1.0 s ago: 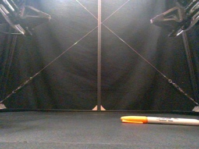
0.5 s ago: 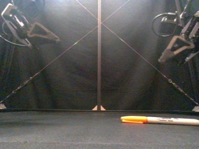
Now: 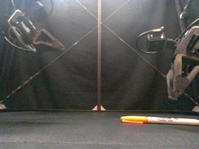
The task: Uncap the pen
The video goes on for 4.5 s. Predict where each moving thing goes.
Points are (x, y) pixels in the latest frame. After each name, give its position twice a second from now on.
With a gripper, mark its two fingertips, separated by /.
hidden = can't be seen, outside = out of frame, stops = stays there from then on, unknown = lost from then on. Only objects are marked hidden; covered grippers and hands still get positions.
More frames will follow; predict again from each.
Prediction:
grey marker pen body: (166, 121) (166, 121) (166, 121) (168, 121) (117, 79) (102, 62) (99, 58) (97, 57) (97, 57) (100, 58)
orange pen cap: (134, 119) (134, 119) (134, 119) (134, 120) (97, 75) (86, 56) (83, 52) (81, 51) (77, 50) (64, 46)
robot's left gripper: (55, 45)/(55, 44) (56, 45)/(55, 44) (56, 45)/(55, 44) (56, 45)/(55, 44) (64, 41)/(60, 30) (68, 49)/(65, 36) (74, 52)/(72, 39) (74, 51)/(74, 41) (72, 50)/(72, 44) (58, 46)/(57, 40)
robot's right gripper: (171, 82)/(164, 92) (172, 98)/(163, 106) (172, 107)/(163, 114) (169, 110)/(164, 113) (122, 72)/(120, 76) (106, 56)/(106, 59) (104, 52)/(103, 56) (102, 50)/(101, 54) (102, 49)/(101, 53) (106, 50)/(105, 54)

